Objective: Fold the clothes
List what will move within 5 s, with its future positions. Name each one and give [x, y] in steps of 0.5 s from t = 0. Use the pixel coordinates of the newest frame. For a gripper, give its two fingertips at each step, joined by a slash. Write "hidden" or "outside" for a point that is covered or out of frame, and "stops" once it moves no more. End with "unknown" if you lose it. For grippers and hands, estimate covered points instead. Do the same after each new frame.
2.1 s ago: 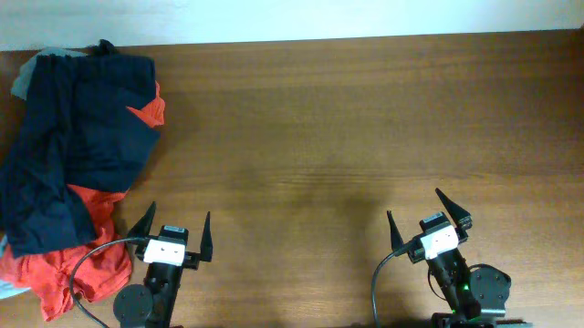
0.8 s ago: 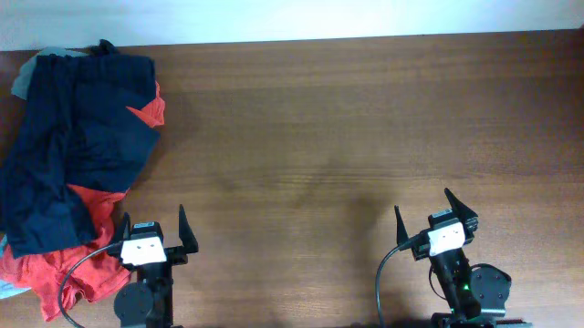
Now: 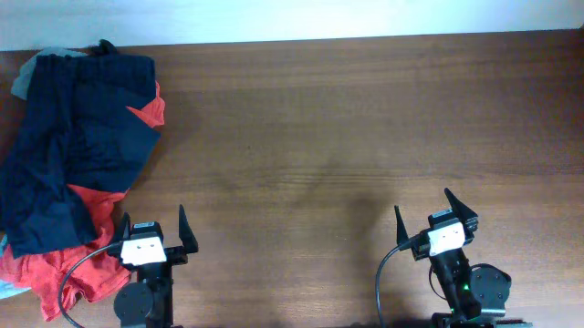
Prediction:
robot's left gripper: [128, 215]/[178, 207] [128, 215]/[178, 207] [128, 216]/[178, 207] [128, 216]/[178, 207] [141, 205]/[191, 203] [139, 144]/[190, 148] [181, 115]/[219, 123] [139, 84]/[184, 78] [57, 63]/[105, 49] [48, 61]/[92, 49] [49, 73]/[82, 64]
robot's right gripper: [397, 207]/[444, 190] [397, 207]/[444, 190] [388, 211]/[433, 192] [388, 212]/[428, 202] [403, 174]/[447, 164] [407, 152]/[450, 150] [392, 144]/[429, 142] [394, 153]/[433, 154] [377, 165]/[414, 162] [370, 167]/[407, 162] [370, 162]/[407, 157]

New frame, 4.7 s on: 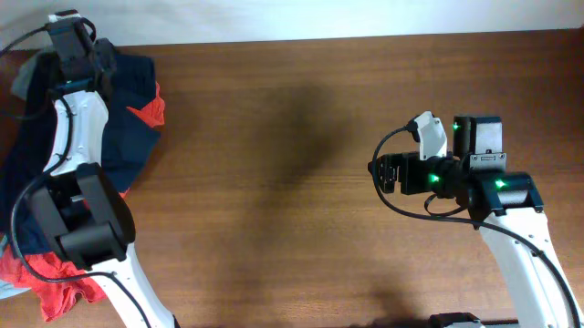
navy blue shorts: [75, 146] [75, 146] [82, 133] [124, 112] [263, 94] [257, 107] [266, 111] stops
robot's left gripper: [52, 64]/[95, 53] [49, 78]/[75, 71] [62, 69]/[68, 68] [106, 1]/[108, 0] [210, 7]/[212, 7] [219, 19]/[221, 19] [223, 23]/[225, 24] [225, 36]/[227, 36] [238, 35]/[240, 36] [240, 31]/[241, 32] [240, 29]/[242, 30]
robot's right gripper: [370, 167]/[407, 162] [370, 159]/[407, 153] [370, 158]/[407, 152] [372, 145]/[410, 138] [386, 150]/[429, 132] [377, 144]/[412, 123] [364, 128]/[384, 125] [365, 106]/[386, 111] [365, 100]/[387, 109] [343, 121]/[359, 129] [347, 122]/[363, 130]

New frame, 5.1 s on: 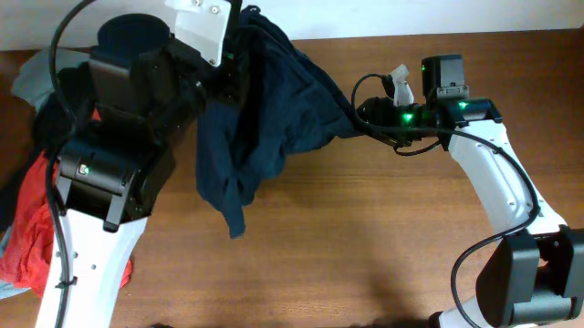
navy blue shorts: [264, 114] [266, 115] [269, 113] [266, 114] [267, 112] [263, 110] [264, 109] [257, 109] [265, 109] [284, 120] [296, 125]
robot's left gripper: [240, 30]/[242, 31] [242, 33]/[244, 33] [243, 32]/[244, 33] [243, 33]/[244, 34] [243, 31]/[245, 32] [239, 29]/[241, 29] [239, 29]/[241, 30] [239, 26]/[241, 26] [230, 25]/[232, 25] [214, 43]/[216, 44] [192, 52]/[194, 52]
robot's right gripper: [346, 122]/[364, 130] [345, 116]/[365, 123] [349, 104]/[368, 110] [358, 110]/[381, 117] [343, 124]/[360, 127] [337, 117]/[363, 122] [350, 108]/[378, 112] [339, 118]/[368, 122] [352, 127]/[353, 127] [402, 114]/[402, 114] [442, 98]/[443, 98]

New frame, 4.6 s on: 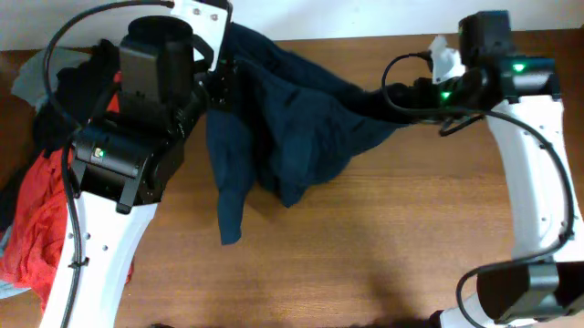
navy blue shorts: [288, 123] [297, 126] [307, 128] [312, 131] [302, 134] [298, 136] [297, 140] stops
robot's left gripper: [211, 49]/[213, 49] [185, 51]/[188, 51] [161, 64]/[163, 65] [207, 56]/[209, 56] [212, 58]/[214, 58] [209, 52]/[214, 53] [157, 44]/[202, 46] [157, 68]/[207, 68] [170, 103]/[214, 99] [184, 125]/[224, 122] [207, 136]/[245, 136]
robot's right gripper: [410, 111]/[410, 111] [453, 91]/[454, 91] [479, 95]/[481, 95] [444, 104]/[449, 104] [417, 100]/[420, 101] [416, 97]/[420, 98] [423, 71]/[458, 77] [356, 108]/[393, 105] [311, 141]/[339, 139] [308, 161]/[336, 161] [292, 178]/[318, 179]

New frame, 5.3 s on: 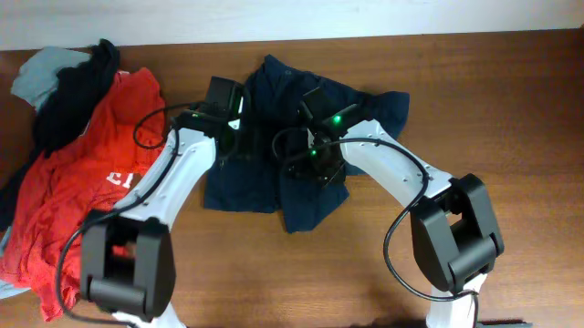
navy blue shorts: [297, 144] [297, 144] [302, 144] [351, 159] [373, 166] [376, 167] [376, 167] [376, 167] [376, 167] [375, 167] [352, 163]
robot's left gripper: [214, 146]/[250, 147] [224, 153]/[253, 154] [235, 152]/[241, 152] [236, 149]/[241, 149] [236, 146]/[242, 146] [239, 139]/[245, 139] [250, 129]/[266, 129] [275, 136]/[297, 137] [292, 139]/[312, 141] [310, 146]/[311, 146] [284, 141]/[284, 141]
robot's right gripper: [292, 177]/[320, 180] [302, 174]/[312, 175] [326, 173]/[326, 173] [412, 148]/[412, 148] [448, 145]/[475, 164] [451, 80]/[485, 96] [395, 99]/[432, 104] [397, 105]/[434, 112] [397, 106]/[434, 113] [397, 110]/[434, 117] [397, 112]/[434, 120]

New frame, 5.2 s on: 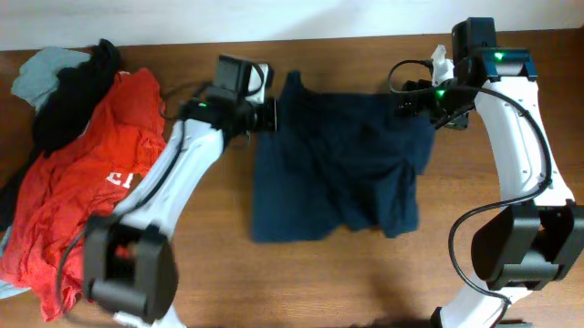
navy blue shorts: [338, 159] [297, 160] [297, 161] [298, 161] [308, 155] [325, 146] [318, 158] [300, 175] stops
robot's left gripper: [275, 109]/[275, 109] [267, 94]/[267, 94] [263, 96]/[263, 96] [263, 96]/[263, 96] [263, 96]/[263, 96] [261, 97]/[261, 97] stops
robot's right gripper: [395, 113]/[431, 120] [374, 119]/[408, 124] [353, 125]/[382, 128] [360, 122]/[383, 124] [381, 125]/[381, 125] [420, 110]/[423, 111] [457, 110]/[460, 114] [458, 90]/[471, 98] [371, 127]/[388, 130] [340, 137]/[369, 134] [357, 146]/[359, 145]

